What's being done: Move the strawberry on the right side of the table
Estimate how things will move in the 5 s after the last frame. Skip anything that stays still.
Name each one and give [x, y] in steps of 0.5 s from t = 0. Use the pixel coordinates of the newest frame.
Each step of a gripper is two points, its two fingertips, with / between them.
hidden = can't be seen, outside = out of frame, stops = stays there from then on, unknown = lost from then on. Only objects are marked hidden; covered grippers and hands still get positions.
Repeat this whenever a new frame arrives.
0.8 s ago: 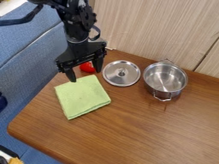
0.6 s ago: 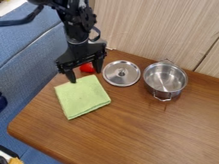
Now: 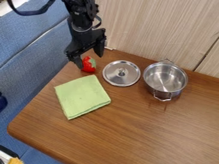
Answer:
red toy strawberry: [88, 64] [88, 64] [88, 64] [89, 64] [91, 58] [97, 48] [116, 61] [148, 94] [154, 115] [156, 123] [156, 123]
black robot gripper: [81, 68]/[101, 56] [79, 66]/[96, 54] [81, 68]/[96, 56] [82, 68]/[96, 57] [84, 61]/[96, 51] [88, 52]/[102, 41] [106, 64]/[125, 54] [135, 94]/[159, 89] [142, 114]/[167, 112] [143, 120]/[170, 121] [140, 119]/[170, 119]

